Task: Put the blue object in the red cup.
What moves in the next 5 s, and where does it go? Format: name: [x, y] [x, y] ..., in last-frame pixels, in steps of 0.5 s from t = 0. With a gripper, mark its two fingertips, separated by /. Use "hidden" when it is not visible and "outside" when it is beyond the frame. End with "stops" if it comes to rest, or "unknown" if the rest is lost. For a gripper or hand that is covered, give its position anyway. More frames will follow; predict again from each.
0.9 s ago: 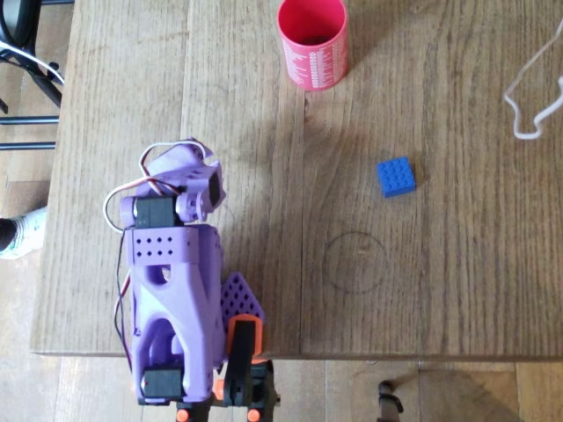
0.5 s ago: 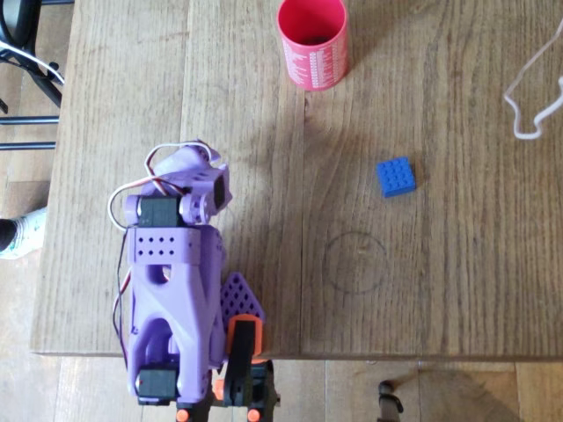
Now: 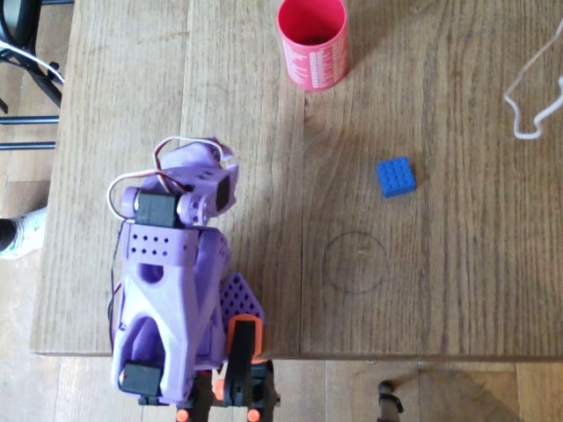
blue toy brick: [396, 177] [396, 177] [396, 177] [396, 177] [396, 177] [396, 177] [396, 177] [393, 178] [386, 183] [430, 168] [432, 53]
purple gripper: [236, 166]/[232, 155] [252, 124]/[254, 109] [305, 105]/[318, 95] [331, 130]/[345, 122] [346, 152]/[368, 141] [344, 168]/[385, 150] [342, 184]/[401, 158] [347, 194]/[409, 166] [361, 192]/[406, 172] [411, 176]/[448, 159] [418, 68]/[438, 40]

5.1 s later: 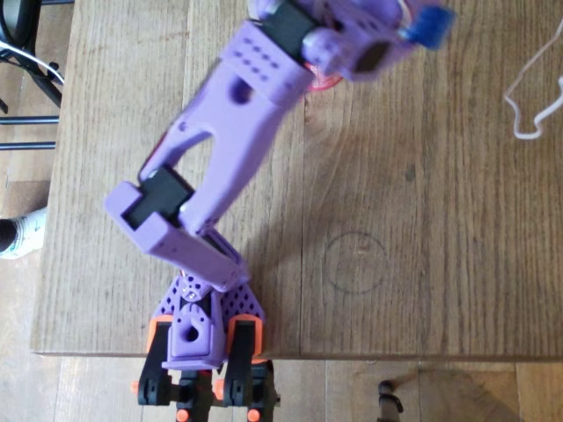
blue toy brick: [430, 25] hidden hidden hidden [322, 1] [318, 29] [317, 41] stops
purple gripper: [417, 41]/[433, 11] outside outside outside outside outside outside outside outside outside [238, 171]/[237, 157]

